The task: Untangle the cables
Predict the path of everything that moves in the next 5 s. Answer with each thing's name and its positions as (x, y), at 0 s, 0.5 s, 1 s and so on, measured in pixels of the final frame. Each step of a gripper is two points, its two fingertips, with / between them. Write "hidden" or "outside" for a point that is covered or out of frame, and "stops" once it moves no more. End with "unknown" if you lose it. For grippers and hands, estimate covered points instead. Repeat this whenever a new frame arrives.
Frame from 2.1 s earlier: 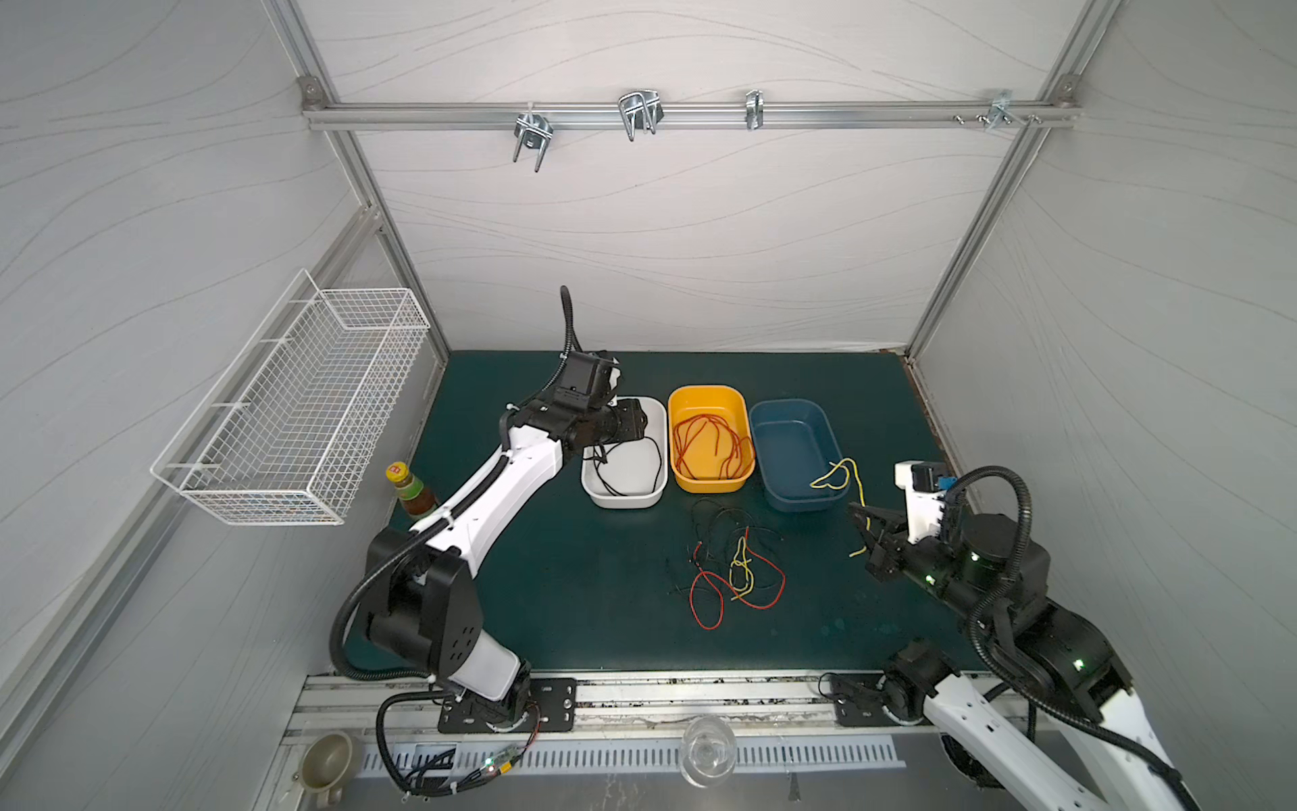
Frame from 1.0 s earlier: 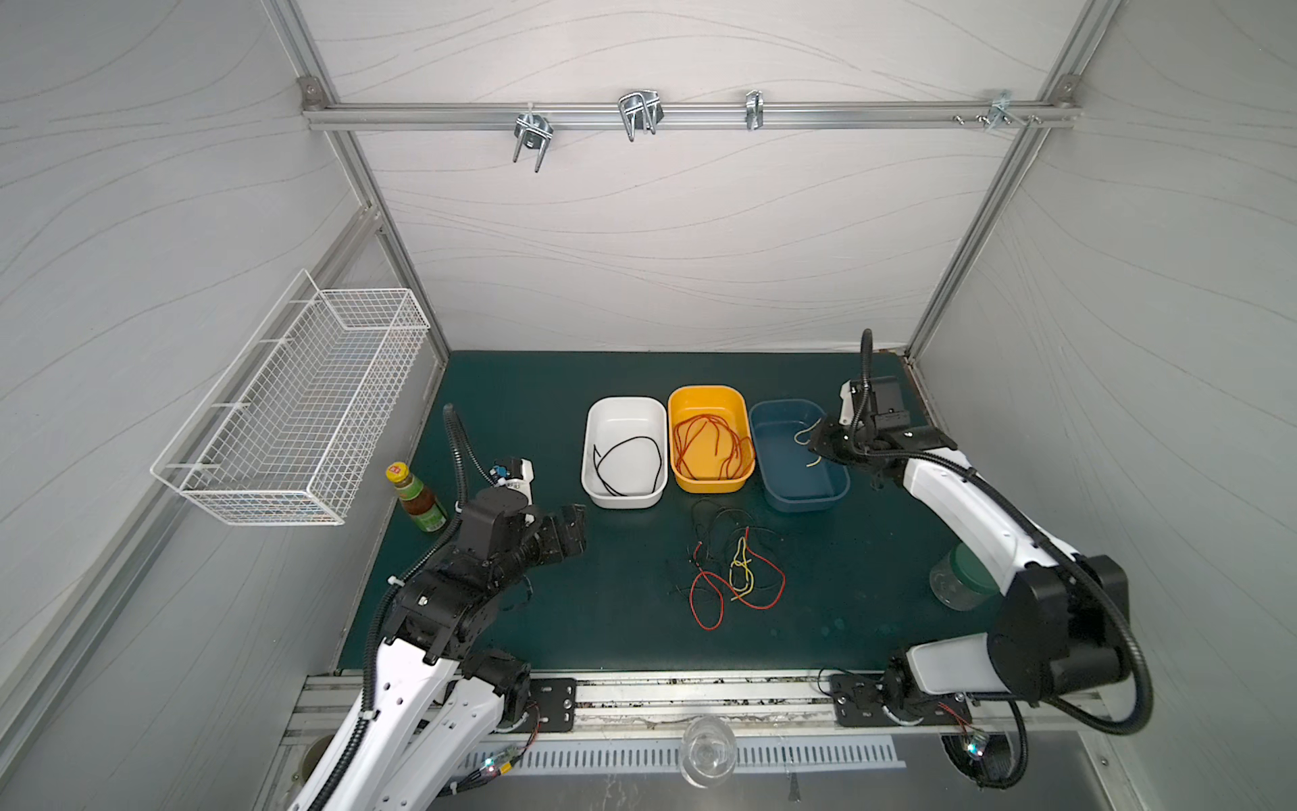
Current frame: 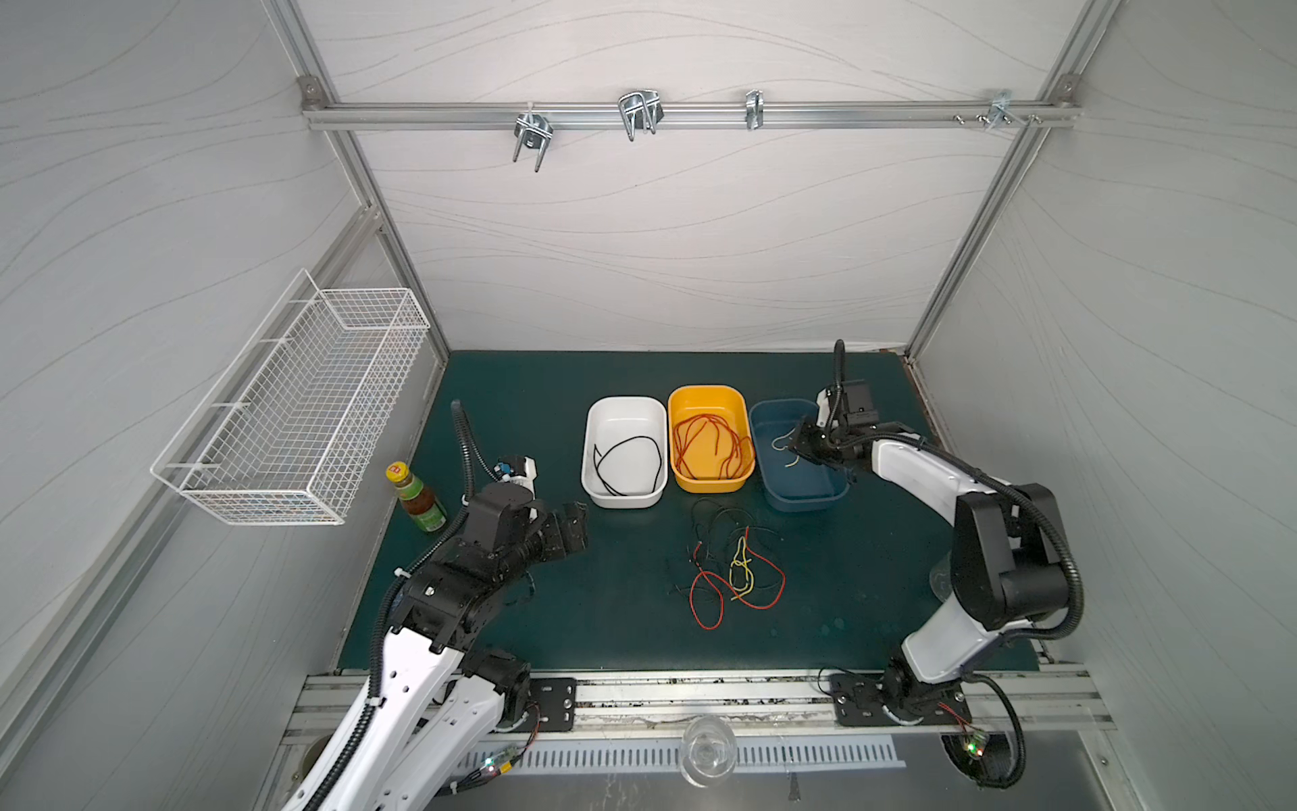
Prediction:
red cable: (734, 584) (734, 584) (734, 584) (734, 584) (733, 583) (730, 579) (721, 563) stops
black cable: (703, 551) (703, 551) (703, 551) (703, 551) (702, 549) (702, 536) (706, 483) (694, 450) (659, 449) (635, 451) (628, 456)
right gripper: (792, 436)/(792, 450) (792, 438)/(794, 456) (768, 448)/(772, 472) (730, 523)/(732, 554) (719, 528)/(720, 547) (713, 518)/(714, 528) (722, 456)/(724, 464) (715, 421)/(719, 429) (672, 416)/(675, 424) (641, 418)/(643, 427) (628, 430)/(630, 438)

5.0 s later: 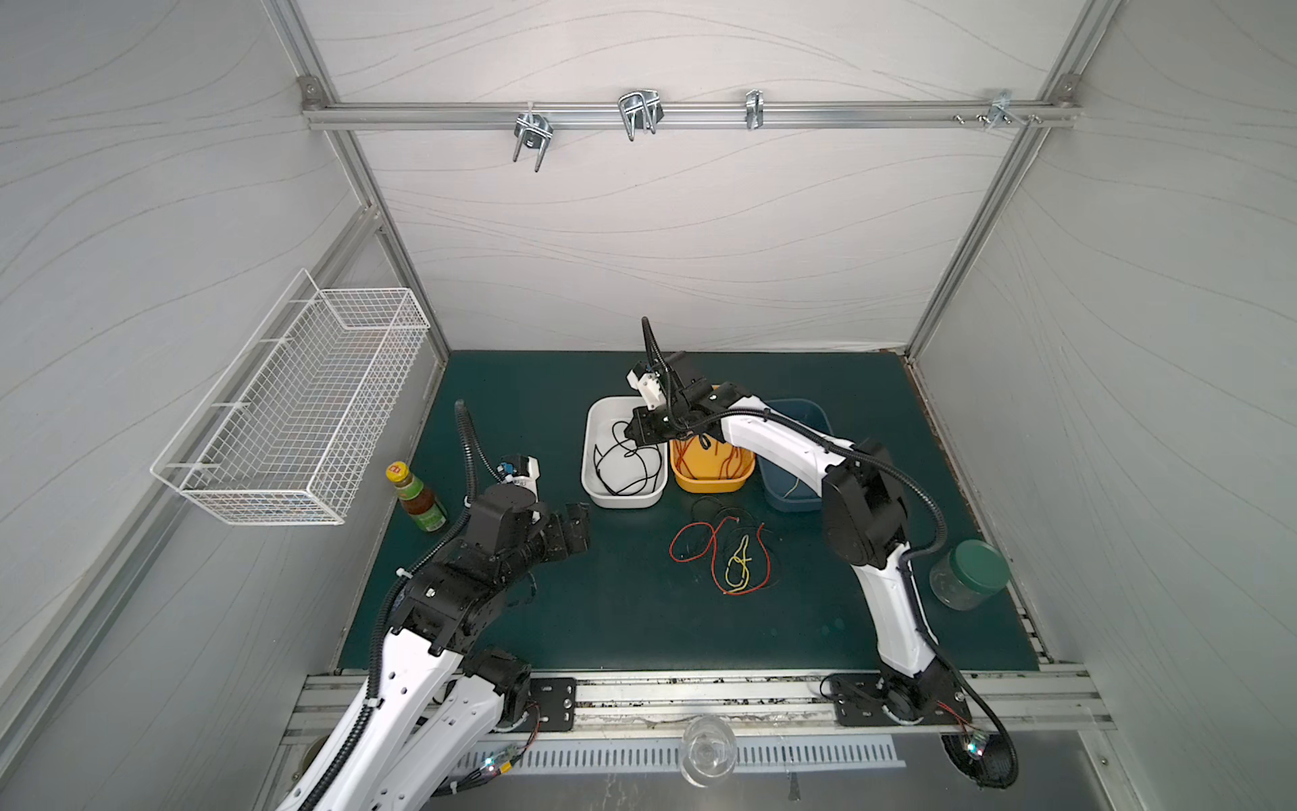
yellow cable: (738, 568) (738, 568) (738, 568) (738, 568) (738, 568) (738, 568) (738, 568) (739, 558) (753, 525) (780, 481) (793, 467)
right gripper: (628, 430)/(630, 438) (626, 426)/(630, 442) (614, 424)/(622, 450) (652, 440)/(661, 466) (711, 489)/(720, 516) (732, 551)/(737, 578) (737, 565)/(740, 582) (739, 566)/(741, 576) (756, 543)/(758, 551) (785, 490)/(787, 498) (796, 458)/(798, 467)

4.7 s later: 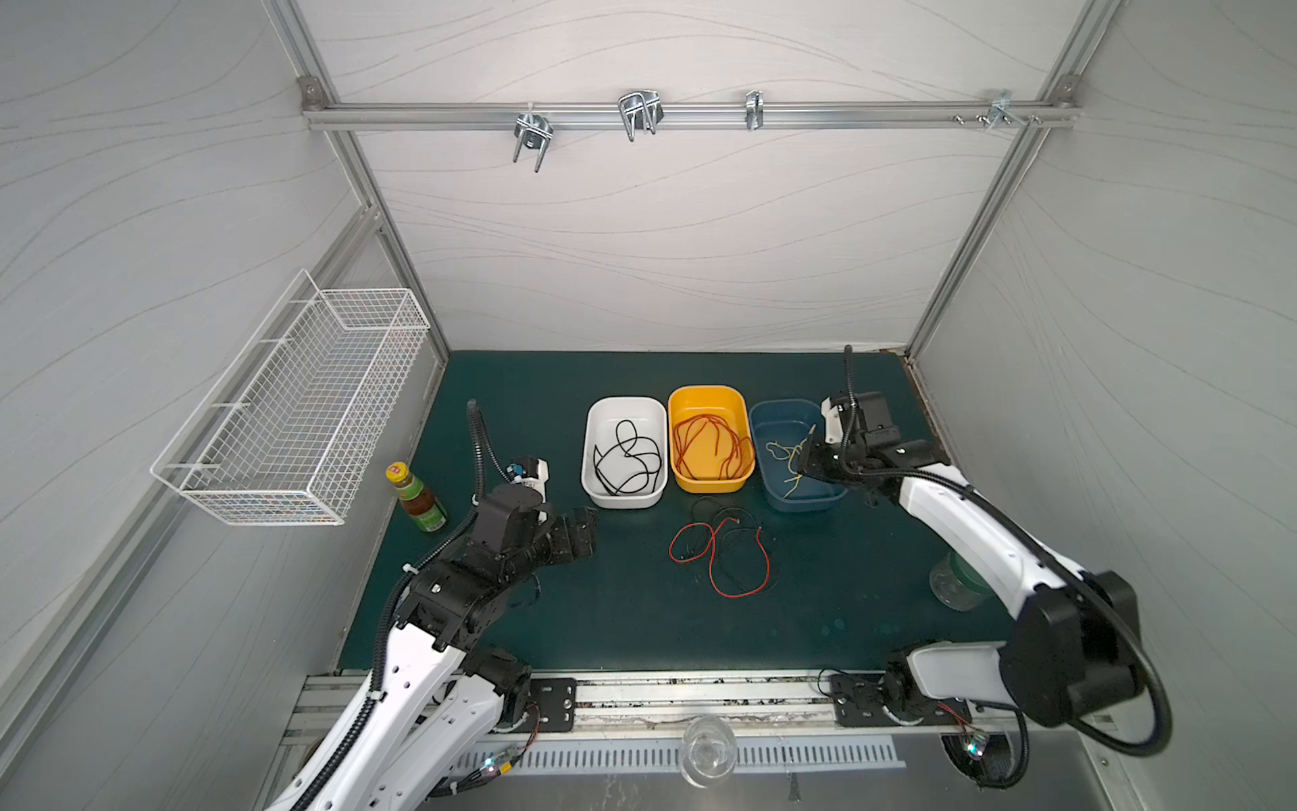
red cable: (719, 556) (719, 556) (719, 556) (719, 556) (719, 556) (719, 556) (719, 556) (717, 547) (740, 516) (743, 465) (729, 436)
right gripper: (798, 460)/(801, 468) (793, 455)/(795, 465) (786, 444)/(790, 466) (738, 535)/(740, 564) (752, 531)/(754, 559) (763, 528)/(765, 556) (759, 532)/(761, 549) (757, 514)/(759, 524) (769, 435)/(771, 444) (766, 351)/(768, 361) (749, 321)/(751, 331)

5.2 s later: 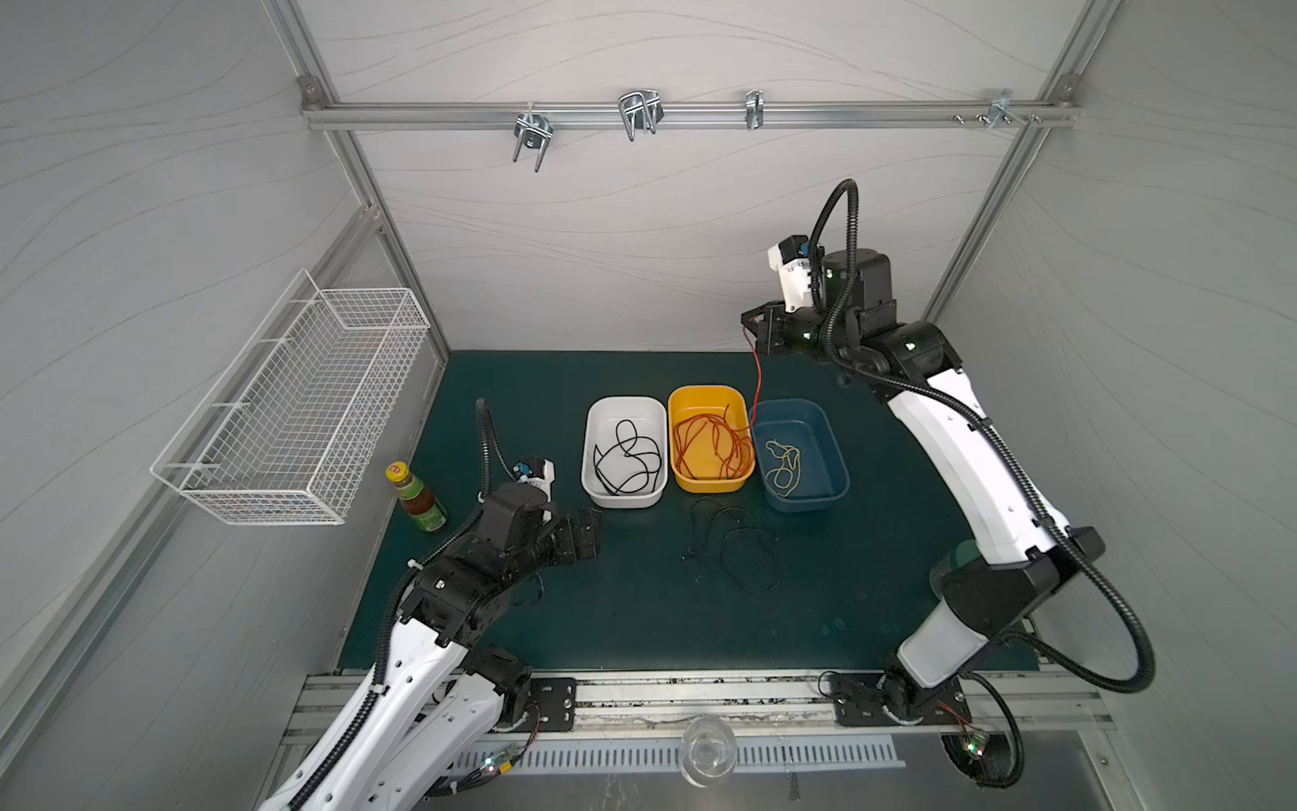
right gripper: (744, 318)/(746, 328) (727, 363)/(730, 371) (723, 388)/(726, 397) (706, 402)/(709, 410) (701, 405)/(705, 414) (700, 400)/(706, 417) (707, 380)/(711, 402) (729, 461)/(735, 490) (768, 545)/(771, 577) (776, 568)/(778, 593) (777, 573)/(779, 590)

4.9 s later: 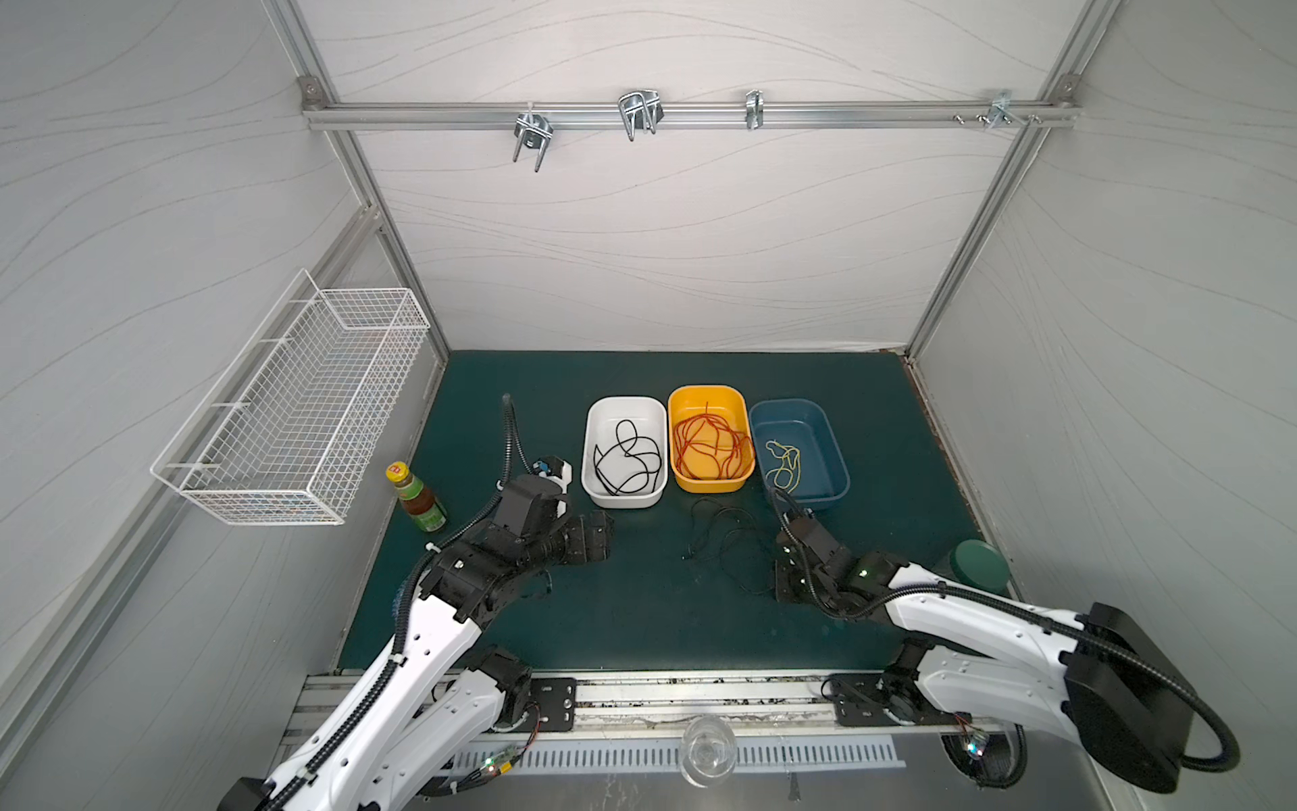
black cable: (746, 551) (746, 543) (756, 493) (685, 450) (663, 452) (641, 453) (626, 454) stops
left gripper: (612, 521)/(610, 556) (632, 527)/(628, 562) (642, 531)/(632, 564) (632, 533)/(616, 576) (626, 534)/(611, 577) (620, 535)/(607, 577) (629, 535)/(619, 574) (674, 525)/(665, 562) (702, 524)/(692, 555) (705, 536)/(688, 553) (707, 547)/(685, 551)
right gripper: (776, 574)/(778, 592) (780, 570)/(782, 580) (807, 517)/(811, 525) (728, 464)/(730, 473) (700, 449)/(704, 463) (671, 433)/(678, 454) (689, 430)/(700, 459) (791, 479)/(807, 523) (854, 513)/(873, 567) (857, 524)/(876, 579) (859, 535)/(879, 592)

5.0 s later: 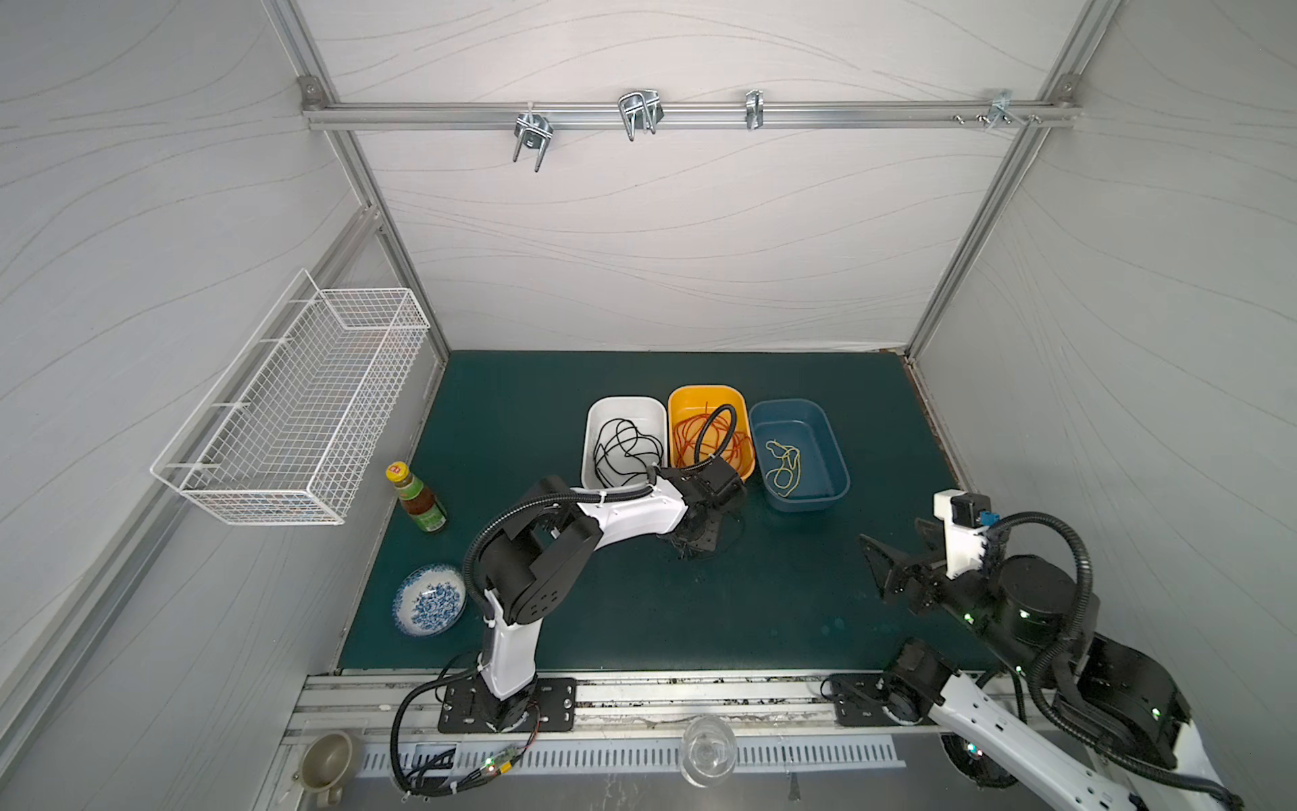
black cable: (711, 531) (707, 535) (685, 507) (662, 485) (639, 463) (630, 455) stops
left gripper: (707, 547)/(685, 551) (707, 543)/(693, 541) (697, 531)/(687, 529) (668, 494)/(659, 495) (640, 457)/(631, 460) (630, 440)/(619, 445) (633, 437)/(617, 444) (624, 424)/(613, 441) (600, 433)/(599, 461) (576, 467)/(578, 496) (567, 469)/(570, 495)
right gripper: (859, 535)/(879, 592) (859, 535)/(879, 592) (859, 535)/(879, 592) (859, 535)/(879, 592) (859, 535)/(879, 592) (857, 535)/(877, 591) (853, 534)/(873, 589) (848, 532)/(867, 585) (830, 524)/(845, 570) (813, 504)/(822, 540) (831, 480)/(837, 512)

